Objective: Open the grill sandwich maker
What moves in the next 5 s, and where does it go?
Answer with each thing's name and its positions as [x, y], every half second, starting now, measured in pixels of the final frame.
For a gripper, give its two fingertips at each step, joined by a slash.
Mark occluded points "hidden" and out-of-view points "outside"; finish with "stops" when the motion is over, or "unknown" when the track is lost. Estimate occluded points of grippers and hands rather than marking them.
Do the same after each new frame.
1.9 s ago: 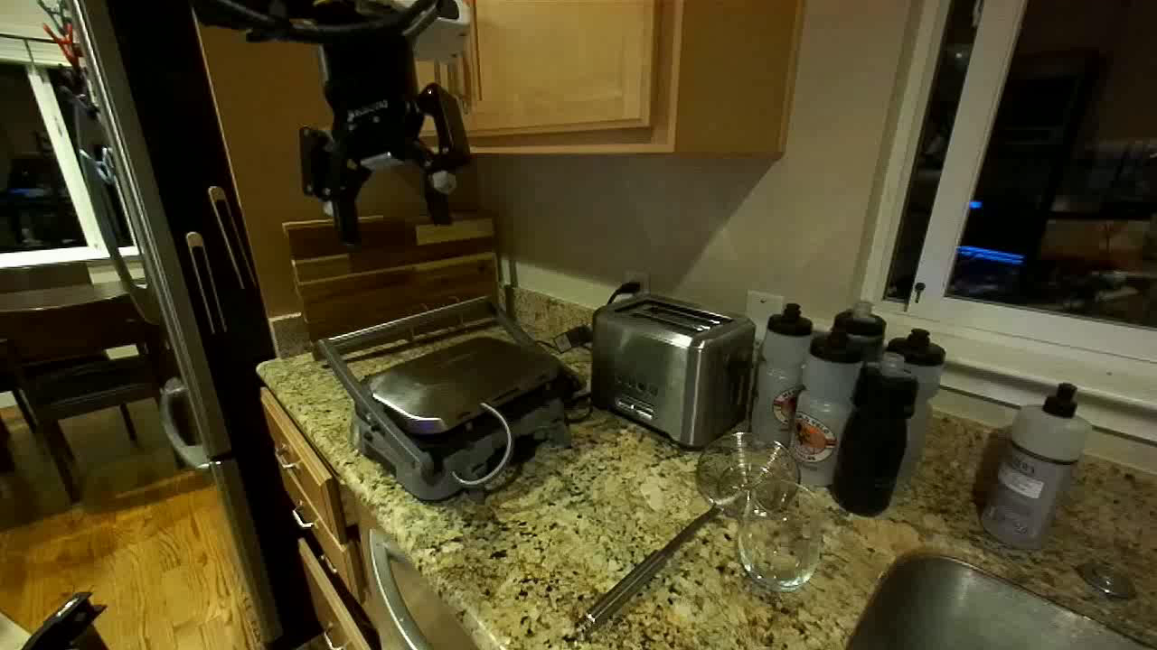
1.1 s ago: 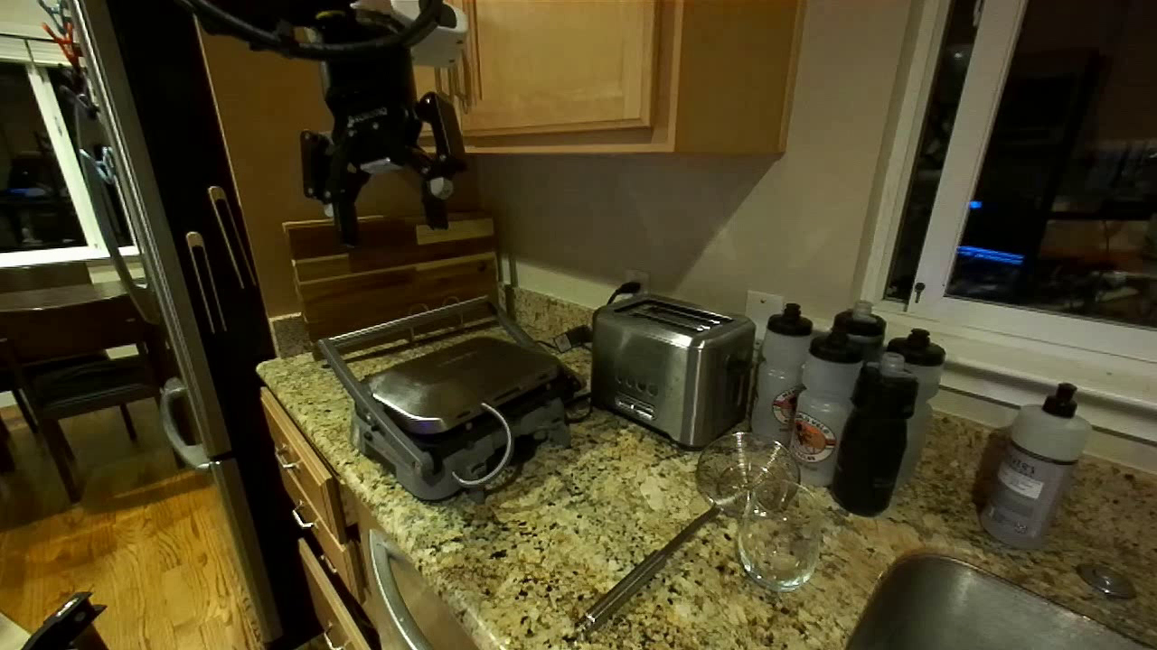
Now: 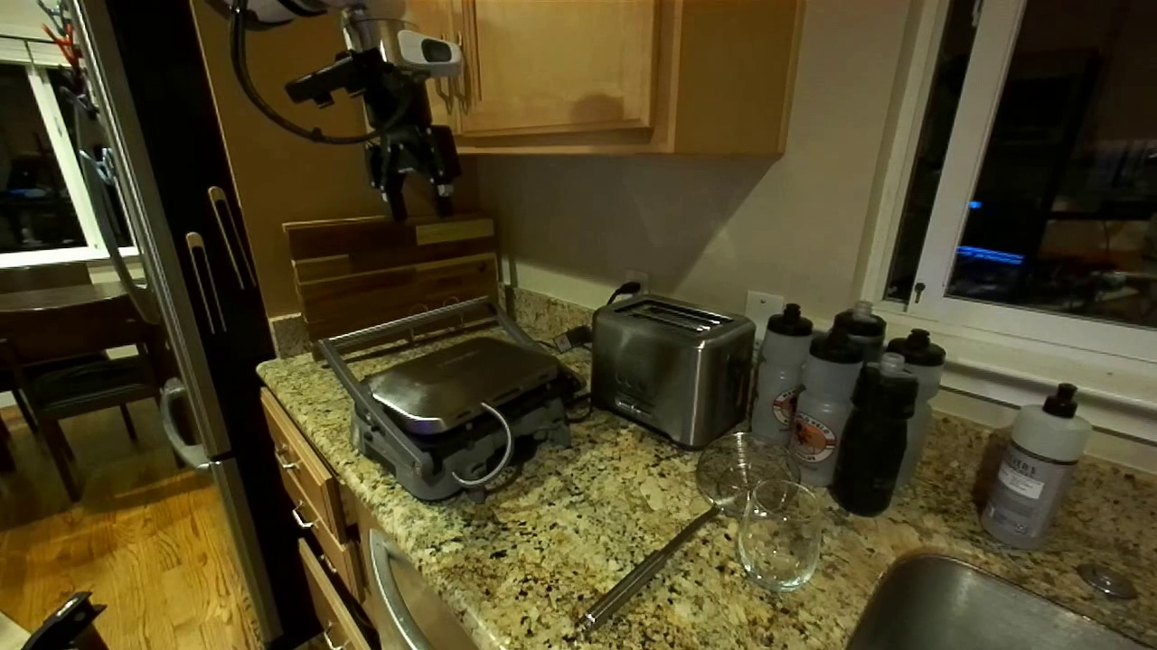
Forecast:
black two-finger robot gripper: [400, 220]/[446, 215] [401, 232]/[443, 232] [390, 269]/[423, 274] [385, 281]/[418, 287] [384, 291]/[417, 298] [383, 311]/[415, 319] [390, 325]/[418, 335] [404, 333]/[421, 341] [411, 337]/[420, 341] [415, 330]/[422, 334] [424, 317]/[431, 320]

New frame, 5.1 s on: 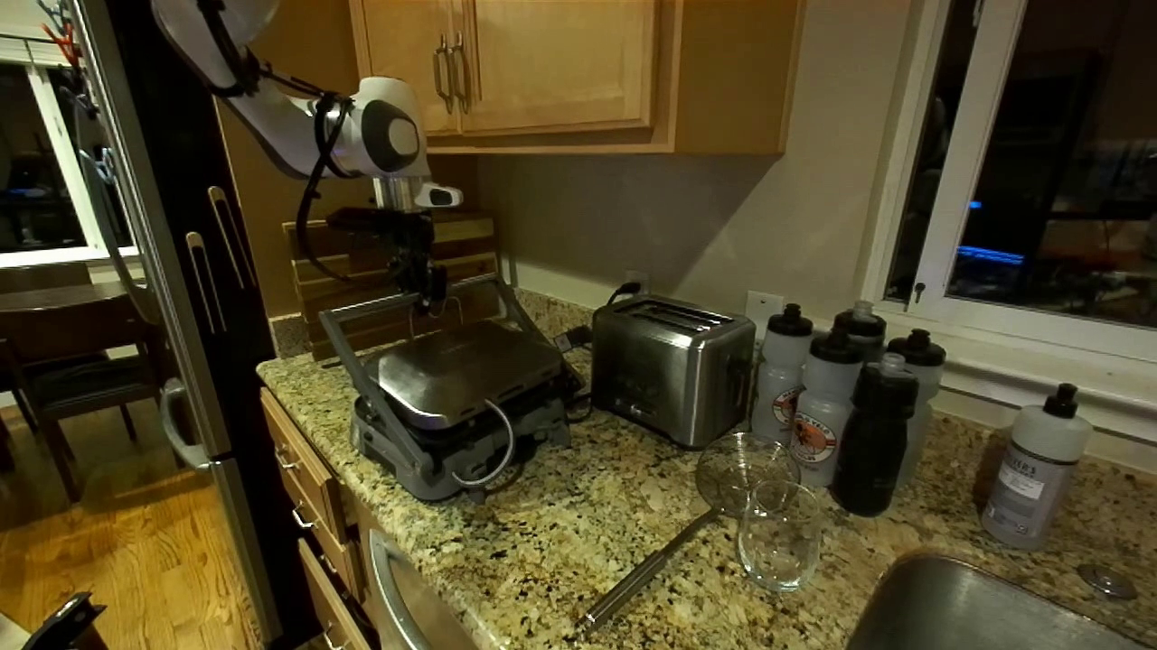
stainless steel grill sandwich maker: [457, 392] [457, 388] [457, 388] [458, 386] [465, 378] [479, 375] [489, 380] [499, 385] stops
black two-finger robot gripper: [427, 312]/[434, 316] [428, 300]/[436, 303] [428, 298]/[436, 302] [434, 294]/[442, 298] [471, 279]/[480, 283] [529, 283]/[539, 285] [564, 308]/[574, 309] [594, 337]/[605, 339] [599, 351]/[622, 354] [596, 353]/[628, 356] [585, 329]/[621, 324]

